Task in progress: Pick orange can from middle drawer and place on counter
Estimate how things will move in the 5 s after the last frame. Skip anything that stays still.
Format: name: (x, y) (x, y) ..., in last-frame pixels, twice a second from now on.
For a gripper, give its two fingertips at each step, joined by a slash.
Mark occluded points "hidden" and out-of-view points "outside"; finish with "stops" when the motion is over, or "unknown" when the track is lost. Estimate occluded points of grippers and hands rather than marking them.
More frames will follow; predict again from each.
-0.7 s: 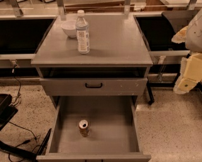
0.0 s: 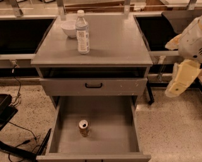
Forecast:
robot gripper with yellow fingers: (166, 47)/(167, 95) (148, 65)/(146, 108) (130, 84)/(124, 121) (123, 87)/(114, 123) (120, 94)/(110, 128) (113, 99)/(104, 131) (105, 104)/(97, 133) (98, 108)/(90, 137) (91, 112)/(84, 137) (85, 118)/(80, 135) (84, 120)/(80, 132)

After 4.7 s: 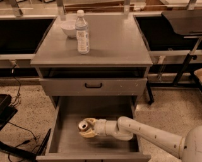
orange can: (84, 129) (84, 128) (85, 128) (88, 121) (96, 103) (104, 81) (112, 56) (117, 47) (120, 45) stops
robot gripper with yellow fingers: (84, 120)/(80, 133) (84, 120)/(80, 132) (83, 119)/(80, 130) (86, 113)/(83, 123) (93, 95)/(90, 103) (101, 72)/(97, 80) (109, 47)/(104, 53) (117, 40)/(109, 44) (121, 39)/(112, 41) (122, 40)/(112, 43) (122, 40)/(113, 43)

